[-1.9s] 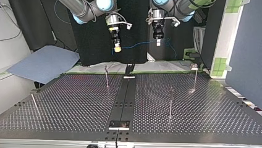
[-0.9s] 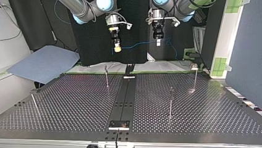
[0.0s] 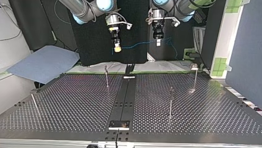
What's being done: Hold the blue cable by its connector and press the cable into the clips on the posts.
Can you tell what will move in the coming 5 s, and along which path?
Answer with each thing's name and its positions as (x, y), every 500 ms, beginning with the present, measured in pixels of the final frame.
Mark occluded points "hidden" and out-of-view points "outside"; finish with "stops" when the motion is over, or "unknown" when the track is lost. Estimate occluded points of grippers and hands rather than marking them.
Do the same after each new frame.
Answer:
blue cable: (153, 42) (153, 42) (153, 42) (153, 42) (153, 42) (153, 42) (152, 41) (152, 41) (155, 38) (158, 41) (161, 50)
robot's left gripper: (158, 45) (158, 45) (158, 45) (158, 45) (159, 45) (159, 45) (159, 45) (159, 45) (162, 40) (165, 45) (164, 56)
robot's right gripper: (118, 48) (118, 48) (118, 48) (118, 48) (118, 49) (118, 49) (116, 45) (116, 42) (114, 47) (117, 53) (124, 58)

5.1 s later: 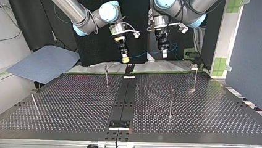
blue cable: (161, 52) (165, 57) (167, 61) (168, 65) (169, 70) (170, 74) (171, 78) (172, 82) (172, 84) (173, 87) (174, 89)
robot's left gripper: (165, 57) (169, 62) (172, 66) (176, 70) (176, 76) (177, 78) (178, 84) (181, 86) (181, 90) (183, 94) (184, 96)
robot's right gripper: (126, 59) (132, 66) (134, 72) (134, 75) (136, 78) (133, 84) (136, 86) (139, 90) (139, 92) (141, 94) (140, 96)

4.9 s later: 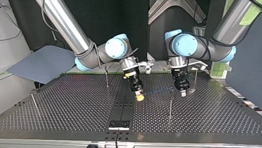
blue cable: (174, 88) (174, 92) (172, 93) stops
robot's left gripper: (184, 95) (185, 100) (183, 103) (185, 104) (184, 104) (185, 99) (181, 95) (178, 88) (179, 85) (177, 81) (173, 80)
robot's right gripper: (141, 95) (139, 96) (134, 98) (133, 101) (132, 101) (133, 99) stops

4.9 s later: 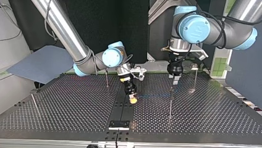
robot's left gripper: (174, 80) (173, 81) (172, 80) (169, 81) (163, 81) (161, 89) (162, 92) (163, 100) (163, 105) (165, 105) (161, 104)
robot's right gripper: (134, 98) (134, 98) (134, 98) (132, 98) (131, 99) (130, 99) stops

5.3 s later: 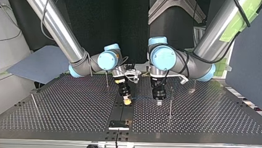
blue cable: (167, 96) (165, 95) (163, 92) (161, 89) (159, 86) (158, 83) (157, 82) (156, 82) (155, 80) stops
robot's left gripper: (159, 104) (153, 103) (144, 95) (137, 88) (130, 81) (126, 75) (123, 71) (120, 69) (120, 66) (120, 67) (122, 63)
robot's right gripper: (128, 99) (125, 97) (118, 92) (111, 88) (107, 83) (101, 78) (98, 71) (96, 64) (96, 55) (95, 56) (96, 59)

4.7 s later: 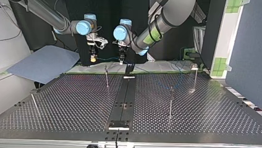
blue cable: (155, 78) (155, 78) (155, 78) (154, 79) (153, 80) (152, 81) (151, 81) (151, 82) (151, 83) (150, 84) (150, 85)
robot's left gripper: (121, 64) (121, 63) (119, 64) (118, 65) (115, 67) (113, 69) (112, 70) (111, 70) (112, 70) (109, 76) (113, 79)
robot's right gripper: (94, 58) (97, 59) (97, 61) (94, 64) (90, 67) (88, 68) (85, 70) (85, 71) (85, 71) (84, 73) (84, 74)

